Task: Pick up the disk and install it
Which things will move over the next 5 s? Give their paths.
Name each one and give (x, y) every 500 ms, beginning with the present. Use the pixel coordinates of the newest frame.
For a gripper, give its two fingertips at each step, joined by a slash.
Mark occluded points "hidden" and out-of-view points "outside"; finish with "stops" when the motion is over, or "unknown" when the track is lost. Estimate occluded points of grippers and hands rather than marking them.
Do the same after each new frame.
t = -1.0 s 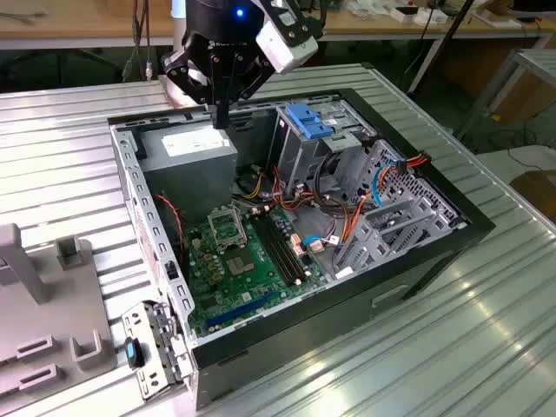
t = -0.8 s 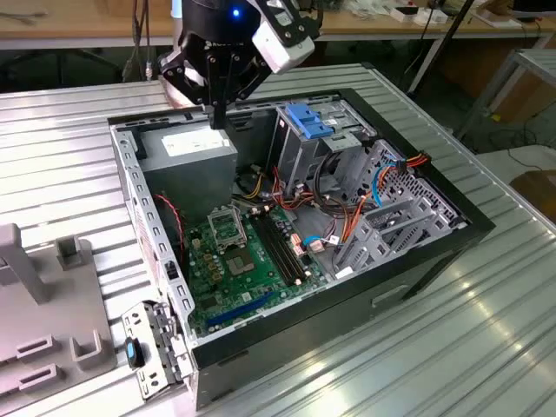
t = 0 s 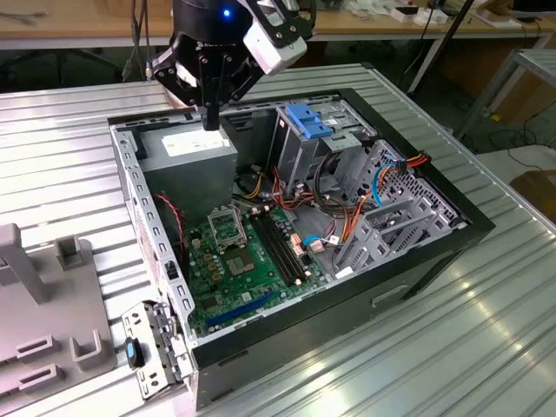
gripper: (211, 127)/(211, 127) (209, 127)/(208, 127) (202, 129)/(201, 129) (199, 130)/(198, 130) (195, 130)/(195, 130) (191, 131)/(191, 131) (188, 132)/(187, 132) (183, 133)/(183, 133) (179, 134)/(179, 134) (174, 135)/(174, 135) (170, 136)/(169, 136)

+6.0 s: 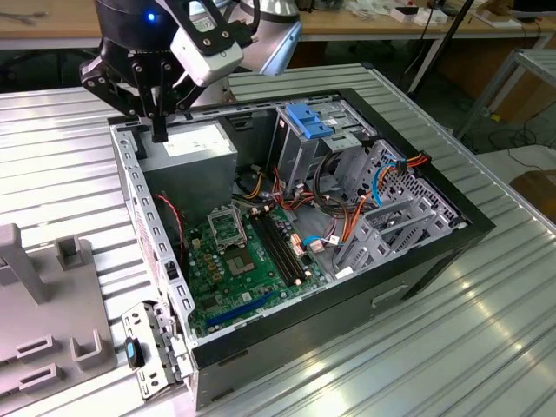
gripper: (160, 139)/(160, 139) (157, 140)/(156, 140) (154, 140)/(153, 141) (149, 142)/(149, 142) (144, 143)/(144, 143) (139, 145)/(139, 145) (133, 146)/(132, 147) (127, 148)/(126, 148) (122, 150)/(122, 150) (117, 151)/(116, 151) (111, 153)/(111, 153)

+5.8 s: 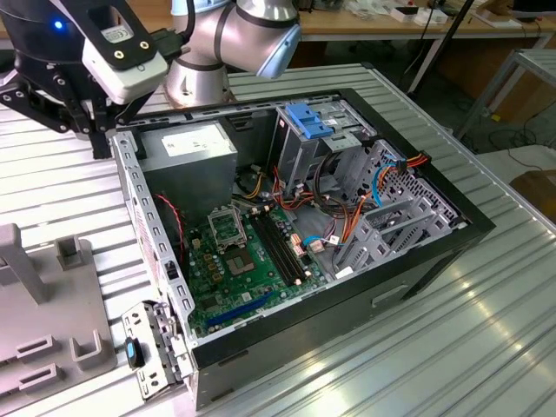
gripper: (104, 155)/(103, 155) (99, 156)/(99, 156) (95, 157)/(95, 157) (90, 158)/(89, 158) (82, 160)/(81, 160) (74, 162)/(73, 162) (61, 166)/(60, 166) (51, 168)/(50, 168) (37, 170)/(37, 170) (18, 174)/(18, 174) (2, 176)/(1, 176)

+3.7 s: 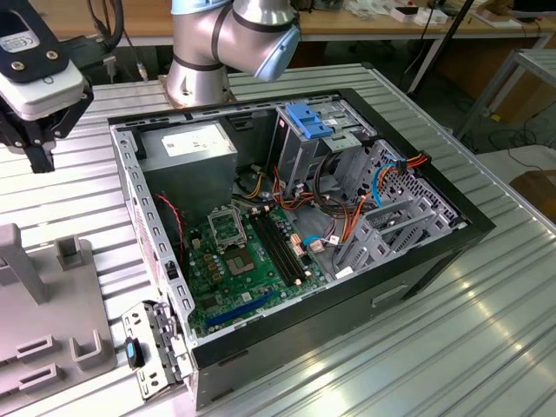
gripper: (46, 169)/(45, 169) (30, 172)/(29, 172) (13, 175)/(12, 175) outside outside outside outside outside stops

